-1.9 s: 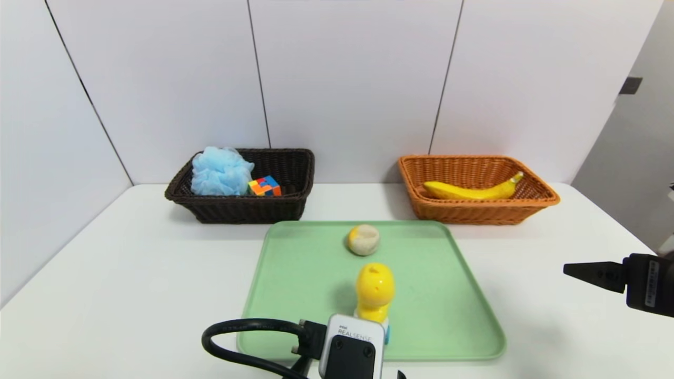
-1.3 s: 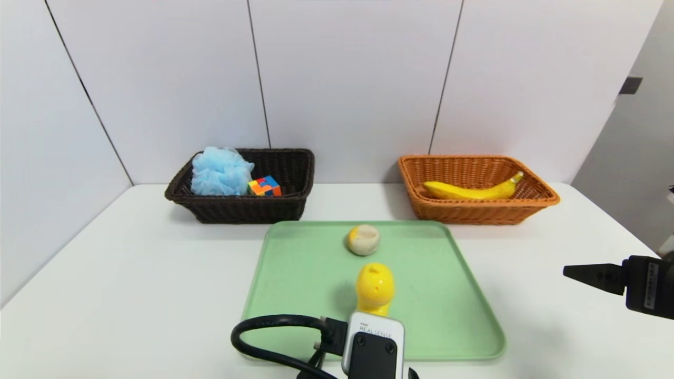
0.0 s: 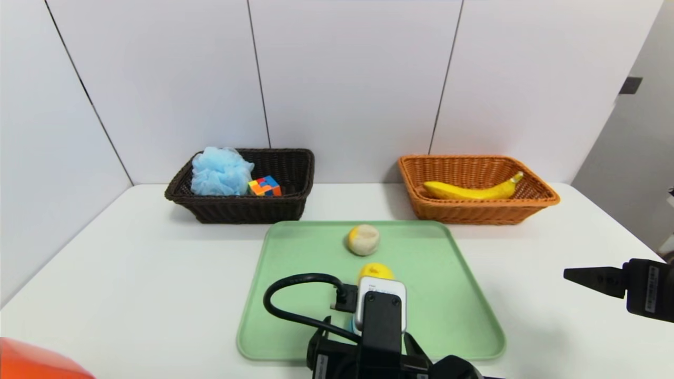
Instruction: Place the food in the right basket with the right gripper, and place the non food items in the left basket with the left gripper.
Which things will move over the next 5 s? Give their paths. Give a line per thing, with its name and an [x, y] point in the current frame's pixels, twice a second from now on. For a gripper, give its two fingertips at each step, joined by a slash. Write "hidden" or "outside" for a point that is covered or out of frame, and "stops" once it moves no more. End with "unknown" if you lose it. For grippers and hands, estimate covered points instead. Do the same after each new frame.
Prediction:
yellow duck toy: [374, 303] [374, 303] [374, 303] [374, 303] [373, 302] [371, 299] [366, 295] [357, 292] [357, 285] [351, 263] hidden
robot's left gripper: [334, 320]/[405, 333] [327, 310]/[393, 321] [330, 305]/[394, 315] [328, 303]/[389, 312] [328, 299]/[387, 308] [328, 290]/[386, 299] [327, 287]/[381, 294] [341, 288]/[367, 291] [340, 286]/[366, 290] [329, 245]/[354, 249] [286, 179]/[311, 180]
robot's right gripper: [569, 276]/[638, 290] [569, 276]/[637, 290] [567, 280]/[636, 294] [567, 281]/[636, 294] [566, 284]/[634, 297] [565, 289]/[633, 301] [564, 289]/[632, 302] [564, 292]/[632, 304] stops

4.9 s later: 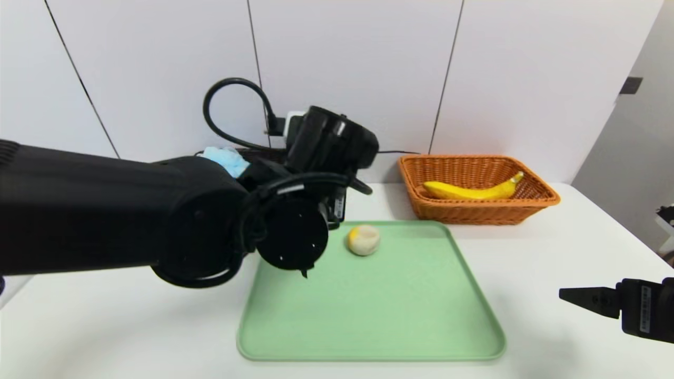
yellow duck toy: hidden [269, 159] [253, 157] [243, 165] [244, 172] [243, 175] [241, 176] [240, 177] [235, 186] stops
robot's left gripper: [294, 185]/[319, 187] [258, 158]/[282, 158] [240, 157]/[261, 156] [239, 161]/[258, 160] [244, 167]/[262, 166] [244, 169]/[262, 167] [235, 168]/[267, 165] [211, 147]/[255, 142] [153, 141]/[219, 138] [64, 186]/[150, 183] [21, 235]/[113, 232]
robot's right gripper: [564, 296]/[631, 308] [563, 297]/[630, 310] [561, 295]/[627, 307] [560, 297]/[626, 310] [558, 300]/[624, 312] [555, 300]/[620, 312] [555, 300]/[620, 312] [551, 272]/[614, 286] [509, 216]/[566, 227] [406, 203]/[460, 210] [348, 220]/[400, 227]

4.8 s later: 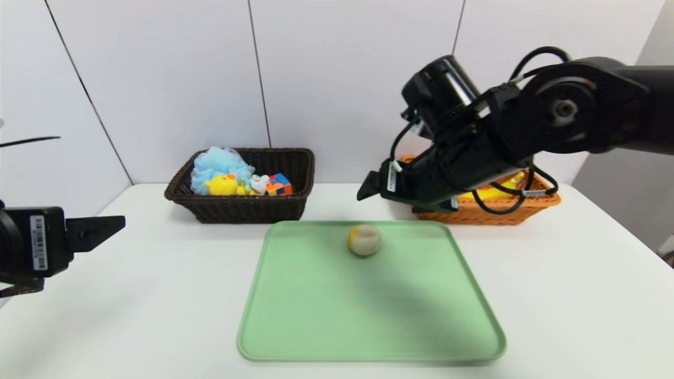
white and yellow bun: [363, 240] [363, 240] [363, 240] [363, 240] [363, 240] [366, 226] [369, 206] [414, 153] [458, 146] [466, 163] [468, 170]
robot's left gripper: [29, 221]/[121, 218] [20, 248]/[110, 246] [16, 259]/[106, 258] [14, 263]/[104, 262] [14, 265]/[104, 264] [13, 264]/[103, 263] [12, 265]/[102, 264] [20, 263]/[109, 263] stops
robot's right gripper: [363, 199]/[416, 210] [341, 235]/[391, 237] [340, 239]/[390, 238] [340, 239]/[388, 238] [354, 239]/[381, 239] [368, 236]/[370, 236] [371, 205]/[373, 205] [422, 143]/[424, 143] [464, 144]/[465, 144] [471, 162]/[472, 162] [474, 173]/[476, 174]

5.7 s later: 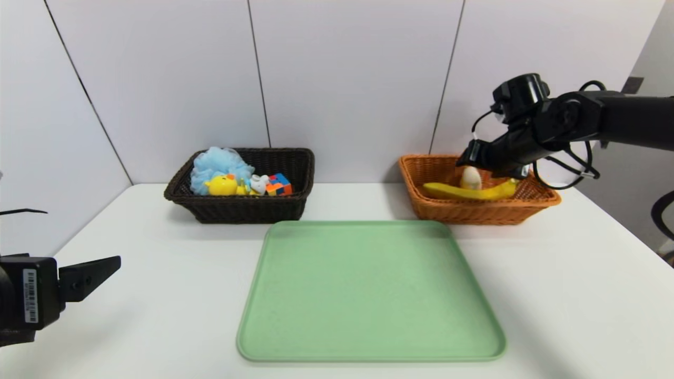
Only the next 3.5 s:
robot's left gripper: [28, 258]/[116, 258] [21, 224]/[112, 221] outside/[36, 211] outside outside outside outside outside
robot's right gripper: [463, 166]/[494, 174] [477, 128]/[521, 138] [531, 155]/[591, 155] [672, 244]/outside outside outside outside outside

